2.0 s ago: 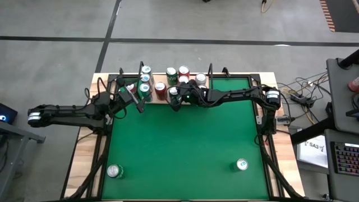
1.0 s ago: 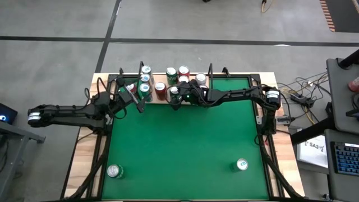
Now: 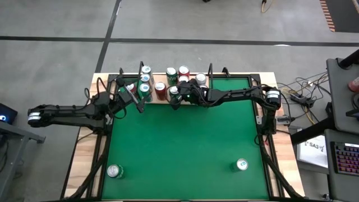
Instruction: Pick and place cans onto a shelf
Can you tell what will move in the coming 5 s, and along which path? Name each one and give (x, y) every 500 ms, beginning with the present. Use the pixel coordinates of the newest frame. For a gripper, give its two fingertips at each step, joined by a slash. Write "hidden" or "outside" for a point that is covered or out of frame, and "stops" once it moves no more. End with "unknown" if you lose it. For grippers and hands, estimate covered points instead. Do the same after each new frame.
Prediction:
green soda can: (174, 94) (174, 94) (174, 94) (174, 94) (173, 94) (172, 93) (172, 93) (172, 92) (172, 91) (172, 89) (172, 87)
robot's right gripper: (170, 94)/(178, 85) (166, 91)/(174, 82) (172, 93)/(178, 85) (182, 94)/(182, 93) (181, 93)/(181, 93) (179, 93)/(179, 93) (179, 92)/(179, 92) (172, 96)/(172, 96) (172, 94)/(172, 94) (172, 92)/(172, 92) (172, 88)/(172, 88)

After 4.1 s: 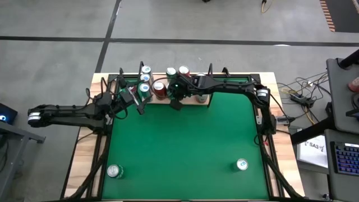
robot's left gripper: (145, 81)/(153, 94) (145, 81)/(153, 94) (145, 81)/(153, 94) (145, 81)/(153, 94) (145, 81)/(153, 94) (145, 81)/(153, 94) (145, 81)/(153, 94) (151, 93)/(155, 107) (160, 118)/(160, 132) (148, 134)/(151, 149) (138, 146)/(138, 163)
robot's right gripper: (172, 93)/(172, 93) (171, 91)/(171, 91) (171, 88)/(171, 87) (170, 87)/(171, 87) (171, 85)/(171, 85) (172, 85)/(172, 85) (172, 85)/(172, 84) (175, 90)/(175, 90) (180, 116)/(180, 116) (187, 132)/(187, 132) (196, 145)/(196, 145)

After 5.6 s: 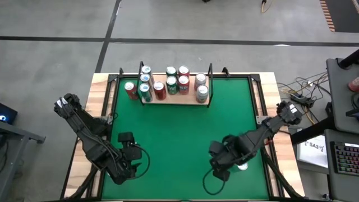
teal and pink can: (240, 166) hidden (240, 166) (240, 166) (240, 166) (240, 166) (238, 165) (236, 163) (212, 153) (188, 142) (176, 132)
robot's left gripper: (140, 146)/(141, 162) (140, 146)/(141, 163) (142, 146)/(142, 162) (143, 145)/(143, 162) (143, 146)/(144, 163) (144, 146)/(144, 163) (144, 147)/(144, 163) (144, 147)/(145, 164) (149, 149)/(149, 166) (153, 144)/(153, 160) (144, 125)/(147, 141)
robot's right gripper: (222, 161)/(222, 161) (234, 159)/(234, 159) (244, 164)/(244, 164) (245, 165)/(245, 165) (242, 167)/(248, 162) (238, 169)/(251, 160) (237, 170)/(248, 161) (237, 168)/(244, 162) (224, 161)/(230, 154) (193, 149)/(197, 140) (181, 131)/(185, 122)

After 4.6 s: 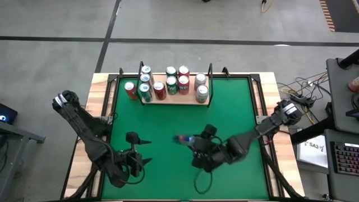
teal and pink can: (183, 140) (174, 130) (165, 120) (165, 120) (165, 121) (176, 126) hidden hidden hidden hidden hidden
robot's left gripper: (152, 142)/(152, 158) (143, 121)/(146, 137) (141, 113)/(145, 128) (150, 115)/(153, 130) (154, 118)/(156, 133) (159, 118)/(161, 132) (159, 118)/(162, 132) (156, 113)/(159, 128) (151, 106)/(155, 122) (150, 105)/(154, 120) (140, 98)/(145, 114)
robot's right gripper: (189, 145)/(192, 136) (179, 129)/(183, 121) (171, 122)/(174, 114) (170, 122)/(174, 114) (170, 122)/(174, 115) (173, 127)/(176, 119) (202, 125)/(206, 118) (203, 123)/(207, 115) (201, 124)/(205, 116) (200, 125)/(206, 115) (190, 115)/(197, 105)

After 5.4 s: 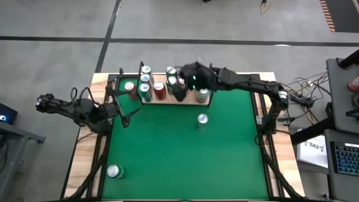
robot's left gripper: (135, 92)/(142, 107) (131, 88)/(138, 103) (128, 85)/(137, 100) stops
robot's right gripper: (172, 87)/(179, 78) (176, 63)/(183, 58) (185, 67)/(185, 67) (181, 70)/(181, 70) (183, 70)/(183, 70) (186, 72)/(186, 72) (184, 68)/(184, 68) (185, 71)/(185, 71) (186, 72)/(186, 72) (187, 72)/(187, 72) (180, 79)/(180, 79)

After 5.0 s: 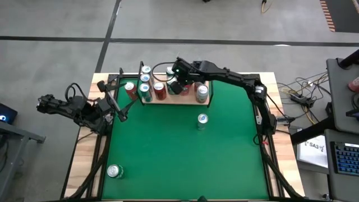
robot's right gripper: (180, 79)/(180, 79) (183, 82)/(183, 82) (187, 83)/(187, 83) (187, 80)/(187, 80) (186, 71)/(186, 71) (188, 74)/(188, 74) (189, 74)/(189, 74) (186, 72)/(186, 72) (181, 84)/(181, 84) (172, 84)/(172, 84) (169, 79)/(169, 79)

